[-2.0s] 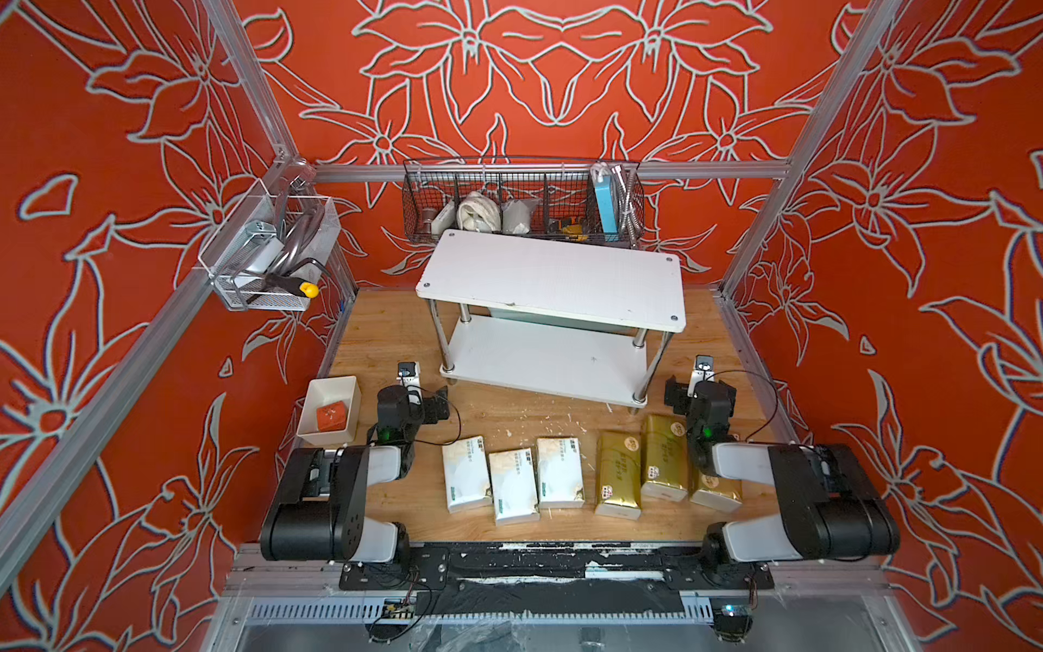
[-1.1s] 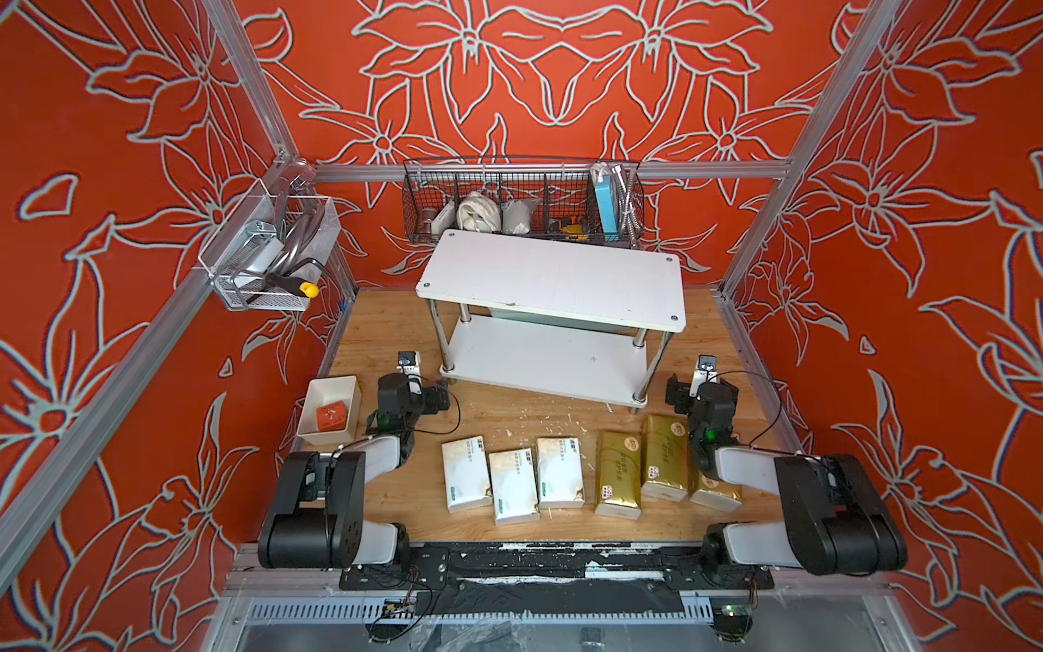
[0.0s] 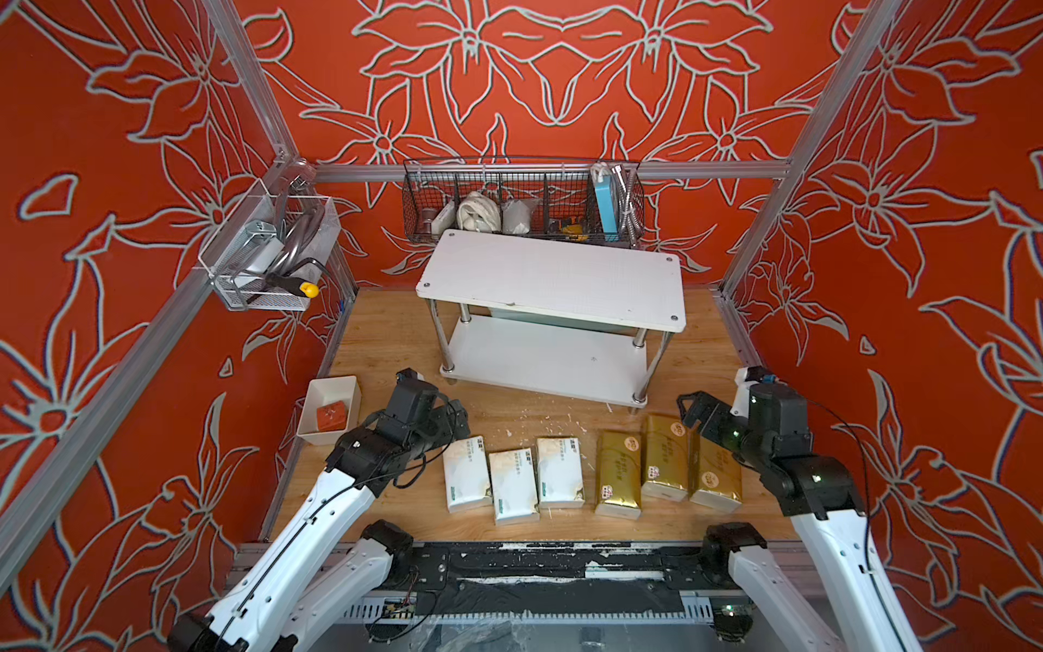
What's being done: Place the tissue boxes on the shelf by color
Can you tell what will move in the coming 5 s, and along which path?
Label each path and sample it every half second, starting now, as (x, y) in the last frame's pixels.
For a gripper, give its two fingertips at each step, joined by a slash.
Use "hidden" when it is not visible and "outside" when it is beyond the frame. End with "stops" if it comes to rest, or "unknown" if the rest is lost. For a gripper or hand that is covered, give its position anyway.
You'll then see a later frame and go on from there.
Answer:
white tissue pack: (466, 473) (466, 473) (466, 473) (466, 473) (466, 473) (466, 472) (468, 462) (480, 432) (496, 390) (497, 368) (496, 360)
robot's left gripper: (424, 429)/(465, 414) (433, 475)/(477, 462) (438, 483)/(482, 472) (446, 488)/(490, 478) (445, 495)/(487, 485) (447, 491)/(484, 483) (442, 488)/(478, 481) (458, 443)/(495, 442) (471, 396)/(505, 398) (477, 374)/(510, 378) (479, 364)/(511, 366)
robot's right gripper: (680, 399)/(717, 419) (624, 456)/(659, 460) (587, 476)/(625, 462) (566, 478)/(604, 460) (567, 476)/(605, 458) (567, 475)/(606, 457) (567, 475)/(606, 457) (570, 467)/(607, 453) (574, 455)/(611, 445) stops

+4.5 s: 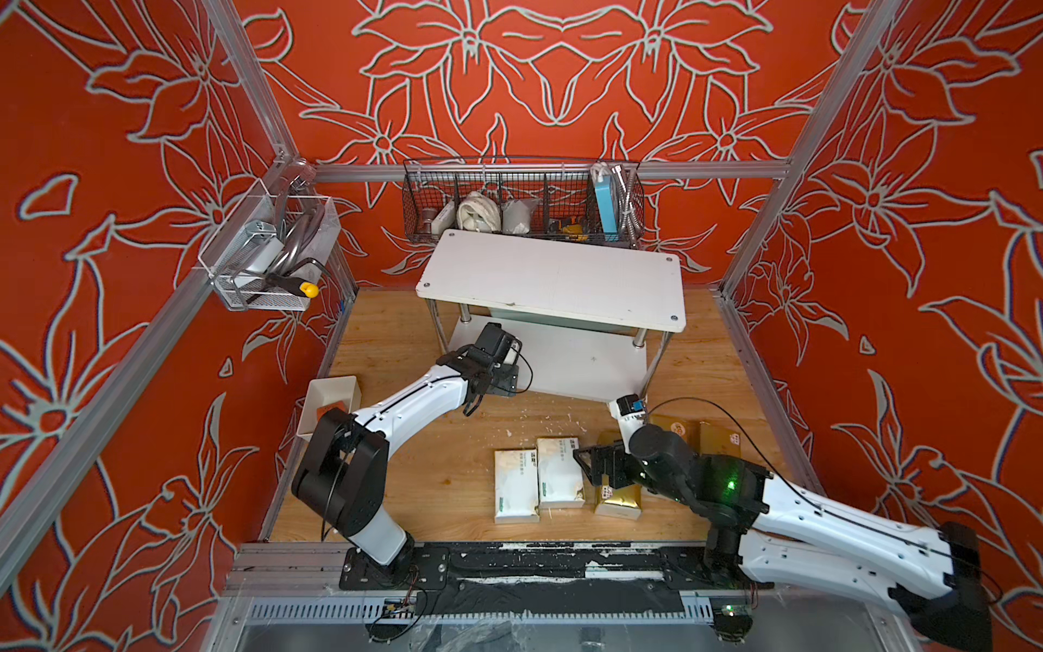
robot's left gripper: (477, 374)/(510, 379) (479, 364)/(511, 367) (481, 355)/(514, 358) (479, 353)/(515, 358) (468, 364)/(507, 365) (460, 390)/(500, 387) (468, 439)/(510, 433) (481, 473)/(525, 471) (490, 478)/(534, 479) (493, 480)/(537, 482) (478, 467)/(520, 467)

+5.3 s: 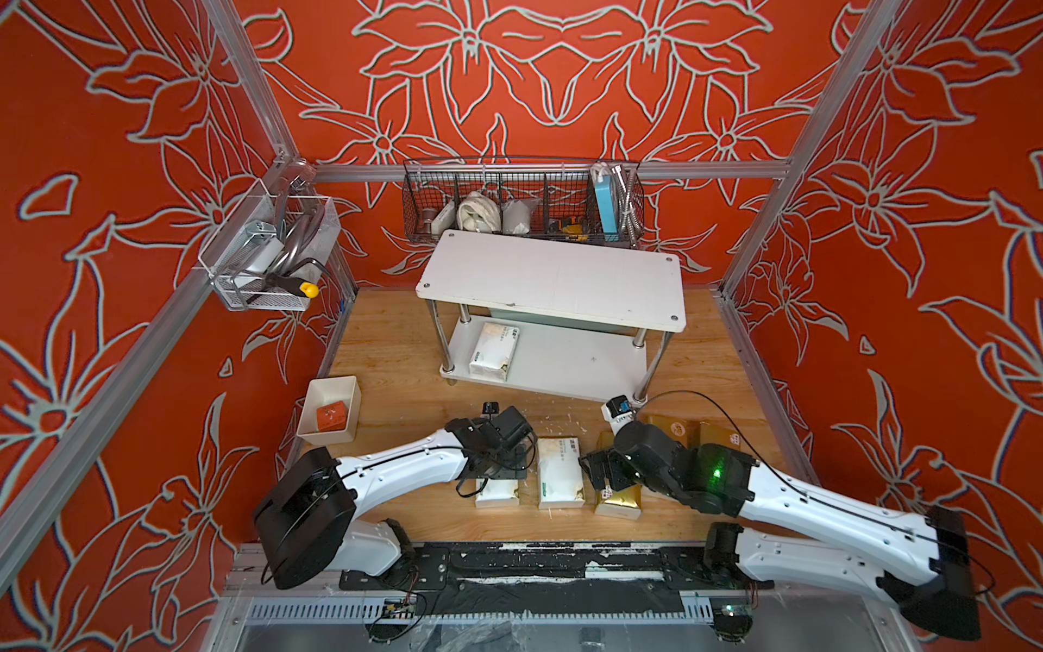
white tissue pack: (499, 473) (498, 473) (504, 461) (523, 433) (546, 396) (554, 373) (554, 363) stops
robot's left gripper: (476, 466)/(518, 465) (476, 485)/(517, 483) (480, 478)/(513, 478) (501, 439)/(536, 444) (522, 400)/(555, 406) (533, 377)/(565, 381) (532, 367)/(564, 371) stops

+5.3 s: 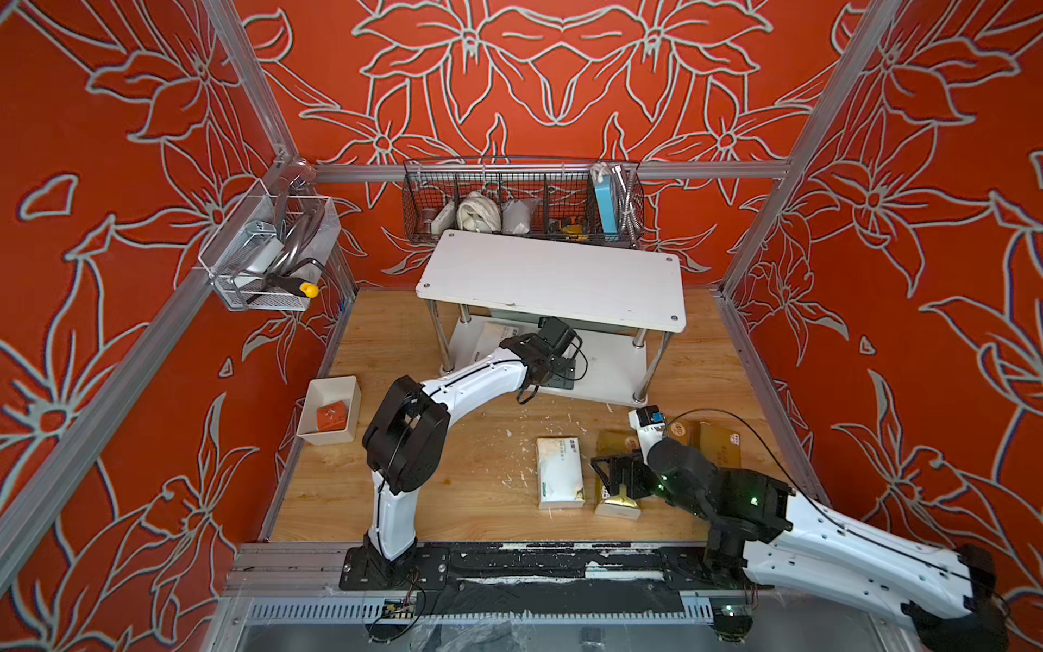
robot's left gripper: (528, 371)/(567, 375) (520, 376)/(561, 380) (519, 378)/(560, 384) (524, 369)/(564, 375) (526, 371)/(566, 377) (523, 375)/(563, 380) (529, 371)/(570, 376) (540, 376)/(580, 382) (548, 377)/(589, 384) (541, 404)/(584, 411) (524, 455)/(570, 459)
robot's right gripper: (594, 461)/(632, 454) (596, 461)/(633, 453) (600, 463)/(638, 456) (602, 464)/(641, 456) (602, 463)/(641, 456) (602, 463)/(641, 456) (602, 464)/(641, 456) (603, 463)/(641, 456) (607, 463)/(646, 456) (611, 465)/(650, 458) (623, 463)/(666, 459)

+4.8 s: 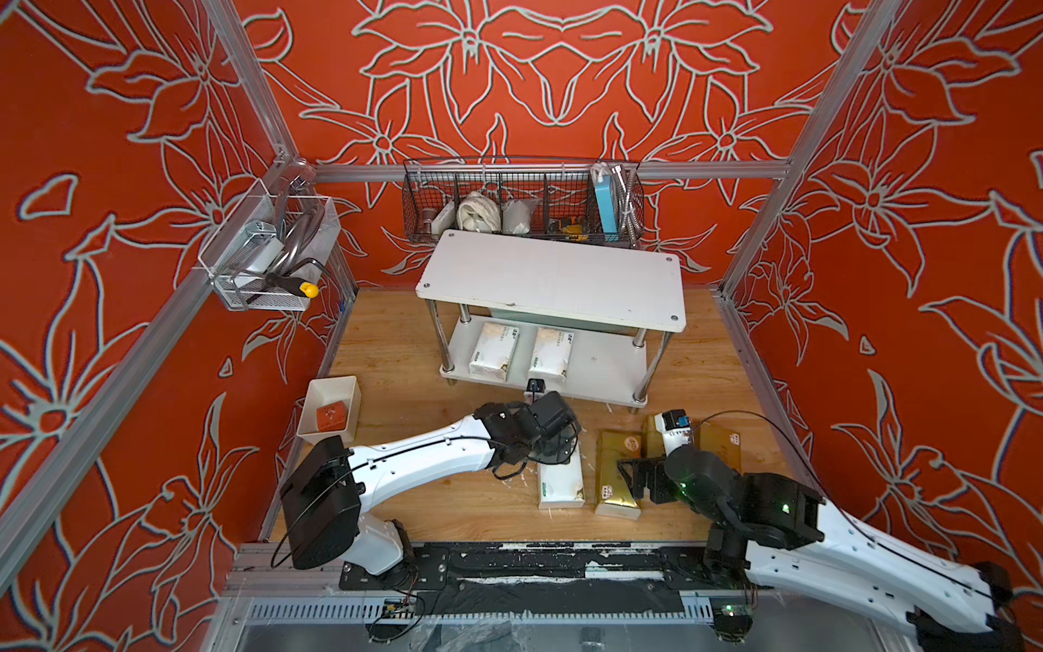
white tissue pack: (559, 473) (559, 473) (559, 473) (559, 473) (558, 471) (570, 451) (587, 426) (603, 401) (610, 388) (614, 379) (616, 373)
robot's left gripper: (520, 439)/(564, 444) (539, 465)/(585, 468) (543, 470)/(588, 472) (535, 477)/(578, 478) (537, 478)/(573, 480) (547, 450)/(583, 457) (566, 415)/(602, 423) (585, 397)/(620, 404) (591, 379)/(626, 385) (594, 370)/(628, 376) (590, 365)/(625, 371)
robot's right gripper: (620, 464)/(661, 459) (628, 464)/(670, 459) (636, 465)/(679, 460) (637, 461)/(681, 455) (637, 458)/(681, 452) (639, 461)/(682, 456) (640, 463)/(681, 461) (637, 462)/(677, 460) (642, 463)/(682, 463) (647, 464)/(686, 464) (651, 466)/(690, 467)

